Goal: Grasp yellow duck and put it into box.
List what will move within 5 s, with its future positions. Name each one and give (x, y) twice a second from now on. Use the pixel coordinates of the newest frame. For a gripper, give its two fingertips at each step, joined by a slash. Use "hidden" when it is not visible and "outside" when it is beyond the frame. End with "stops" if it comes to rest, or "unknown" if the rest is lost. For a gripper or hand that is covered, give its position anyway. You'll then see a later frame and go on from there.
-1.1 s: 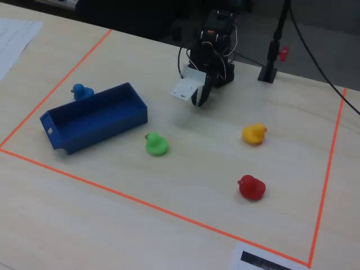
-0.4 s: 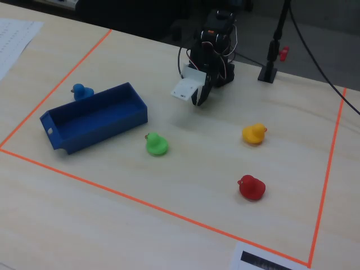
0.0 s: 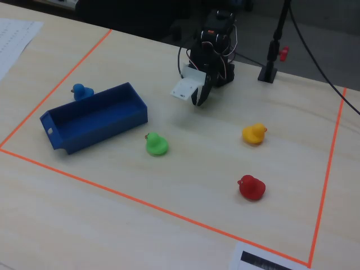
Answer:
gripper: (196, 106)/(196, 106) (196, 106)/(198, 107) (196, 107)/(204, 110) (190, 88)/(217, 98) (197, 80)/(227, 88) (220, 97)/(255, 104) (232, 115)/(264, 127) (242, 115)/(274, 126) (248, 118)/(280, 132) (250, 127)/(279, 141) (250, 135)/(260, 140)

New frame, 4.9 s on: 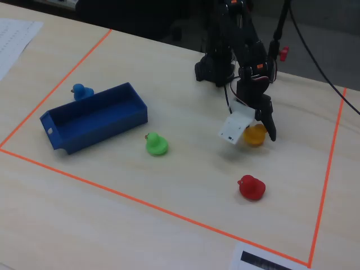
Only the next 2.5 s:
yellow rubber duck: (255, 134) (237, 123) (116, 86) (118, 114) (105, 112) (106, 113)
gripper: (249, 133)/(270, 144) (235, 125)/(238, 127) (115, 90)/(116, 92) (115, 93)/(121, 107) (185, 91)/(185, 91) (197, 105)/(197, 105)

